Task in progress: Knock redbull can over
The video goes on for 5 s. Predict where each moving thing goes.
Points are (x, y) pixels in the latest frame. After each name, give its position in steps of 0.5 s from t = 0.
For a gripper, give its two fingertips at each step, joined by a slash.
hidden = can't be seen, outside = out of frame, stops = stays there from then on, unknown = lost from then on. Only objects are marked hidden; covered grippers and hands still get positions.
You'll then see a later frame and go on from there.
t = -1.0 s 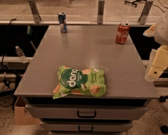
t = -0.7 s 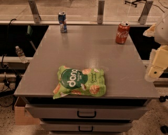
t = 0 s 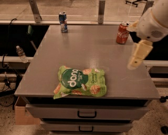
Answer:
robot gripper: (131, 67)/(128, 29) (104, 50)/(108, 16) (87, 40)/(96, 11) (78, 36)/(91, 11) (77, 38)/(90, 15) (73, 32)/(84, 15) (66, 26)/(76, 15) (60, 24)/(69, 15) (55, 26)/(64, 16) (52, 27)/(61, 17) (55, 24)/(60, 18)

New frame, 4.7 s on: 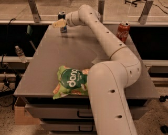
blue and silver Red Bull can: (63, 22) (62, 22) (64, 19) (68, 19) (72, 23) (74, 33) (71, 38) (66, 42) (62, 50) stops
robot gripper: (53, 26)/(60, 17) (56, 23)/(60, 18) (58, 19)/(61, 16) (62, 21)/(65, 17) (67, 27)/(70, 22) (70, 38)/(72, 32) (68, 44)/(70, 37) (65, 48)/(68, 39) (66, 52)/(68, 39) (71, 53)/(74, 32) (79, 52)/(84, 30)

